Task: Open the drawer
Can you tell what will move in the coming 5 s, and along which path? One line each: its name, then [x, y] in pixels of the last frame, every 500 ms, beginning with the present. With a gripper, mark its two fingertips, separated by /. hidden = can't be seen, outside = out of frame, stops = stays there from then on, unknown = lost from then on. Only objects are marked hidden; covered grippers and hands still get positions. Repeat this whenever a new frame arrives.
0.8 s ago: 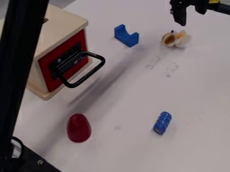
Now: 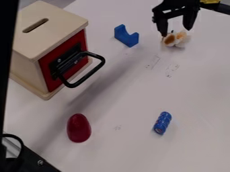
red-fronted wooden drawer: [49, 51] [49, 51] [49, 51] [49, 51] [49, 51] [49, 51] [52, 53] [55, 55] [62, 59] [70, 64] [73, 66]
black robot gripper: [164, 36]/[188, 30] [138, 45]/[164, 43] [112, 53]/[140, 56] [86, 62]/[116, 70] [85, 67]/[112, 77] [90, 71]/[113, 83] [95, 75]/[109, 83] [99, 77]/[107, 82] [108, 81]/[115, 86] [118, 87]/[125, 91] [121, 86]/[133, 94]

